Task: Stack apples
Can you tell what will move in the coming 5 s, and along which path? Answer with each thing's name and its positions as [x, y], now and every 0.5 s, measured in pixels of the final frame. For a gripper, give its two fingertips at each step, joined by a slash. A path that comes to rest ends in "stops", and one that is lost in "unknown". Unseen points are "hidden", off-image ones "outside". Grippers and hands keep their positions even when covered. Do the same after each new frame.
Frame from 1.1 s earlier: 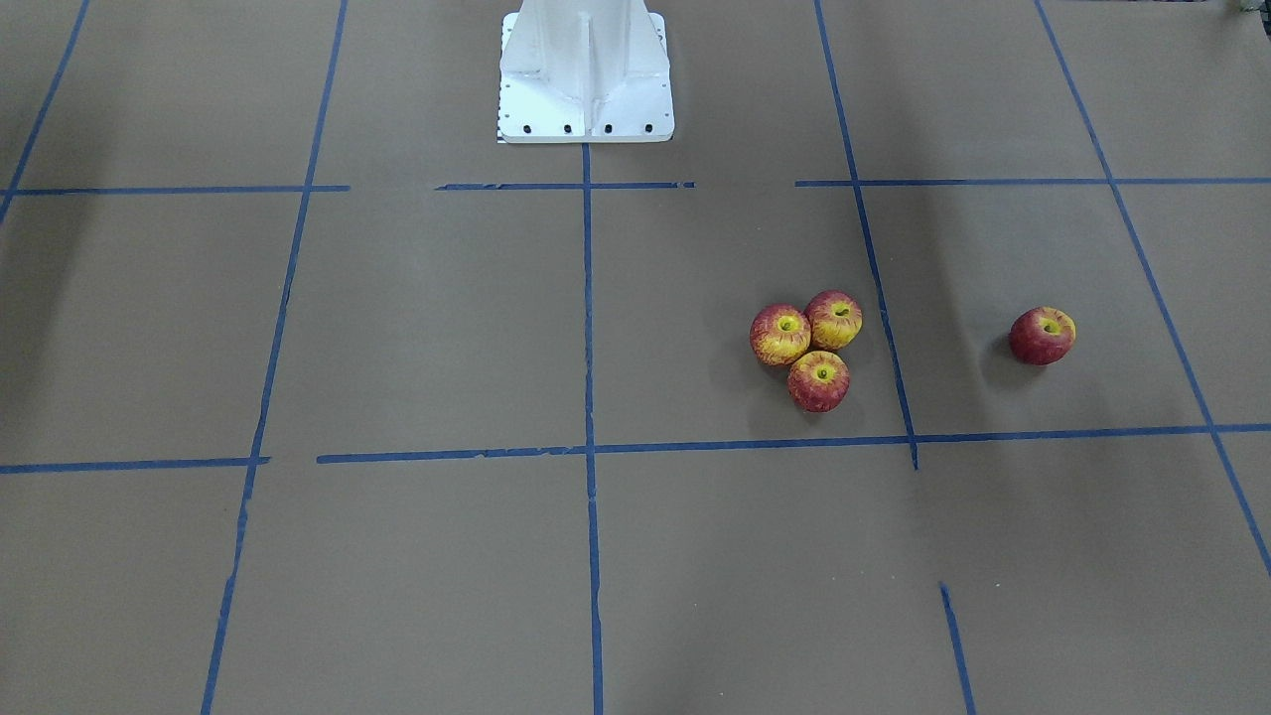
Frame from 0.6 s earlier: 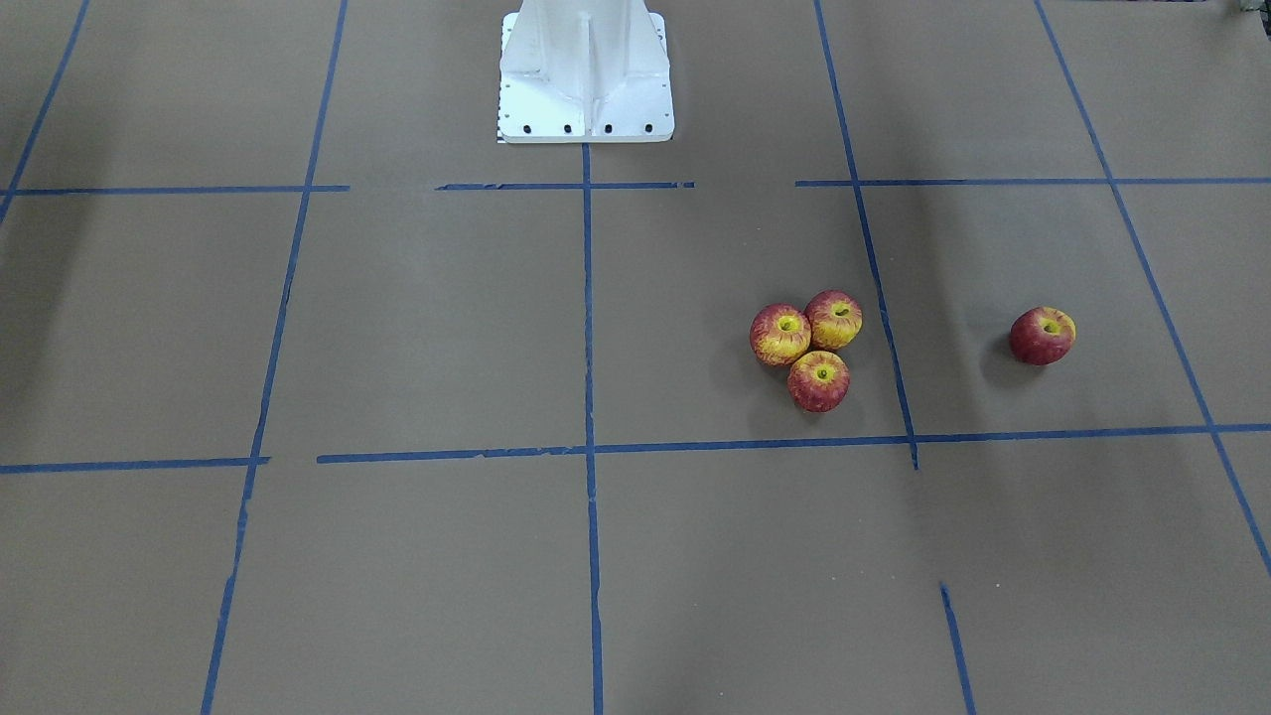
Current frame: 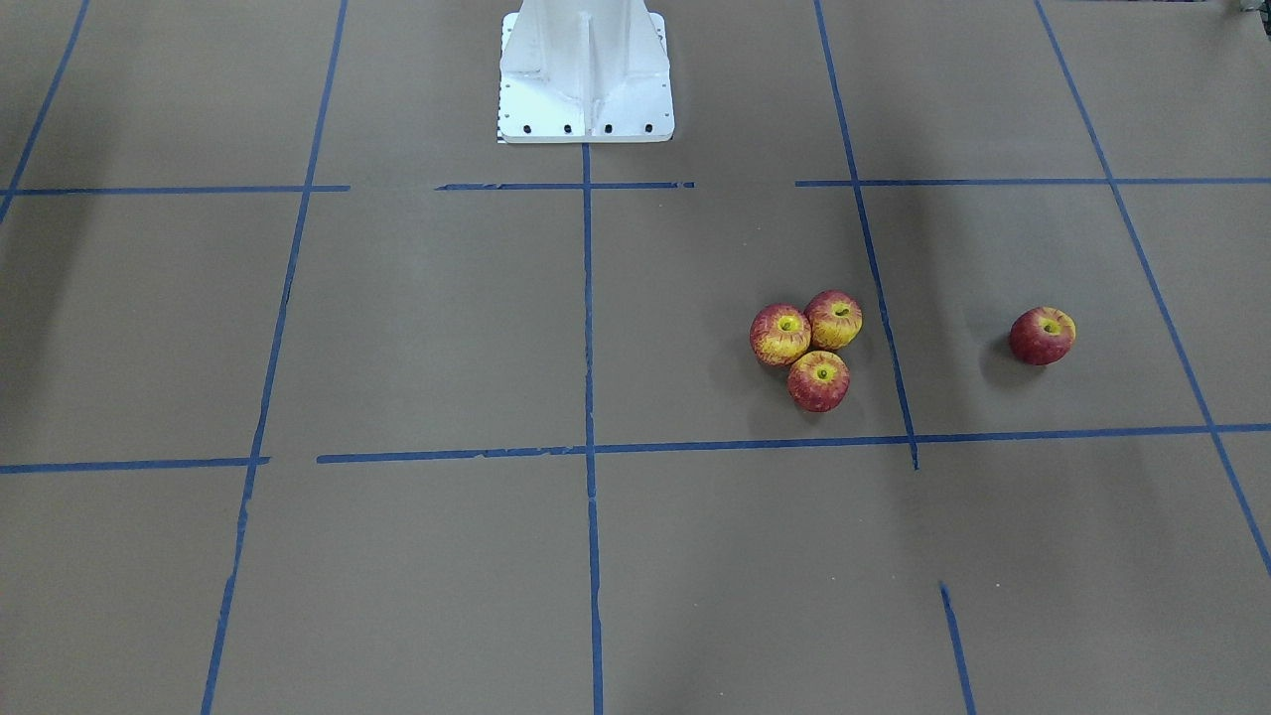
dark red apple: [1043, 336] [1043, 336] [1043, 336] [1043, 336] [1043, 336] [1023, 333] [948, 325] [875, 318] [860, 319] [845, 321] [833, 322]
robot's left gripper: outside [1211, 287]/[1145, 284] [1120, 311]/[1056, 316] [1092, 324]/[1028, 331] [1079, 334]/[1016, 340] [1065, 334]/[1008, 339] [1018, 313]/[966, 316] [890, 319]/[840, 322] [848, 325]/[800, 326] stops

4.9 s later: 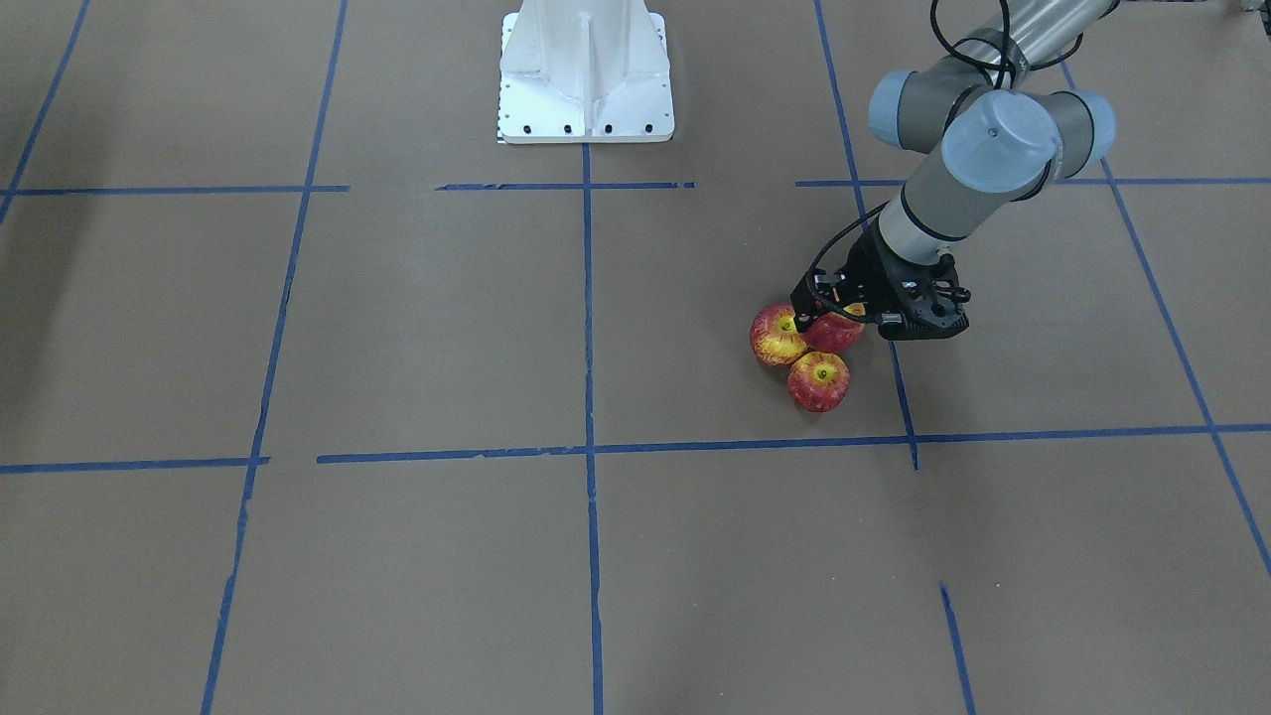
robot's left gripper: [852, 324]/[801, 326] [858, 321]/[795, 322] [913, 310]/[844, 310] [1093, 284]/[1017, 274] outside/[1221, 252] outside outside outside outside outside outside

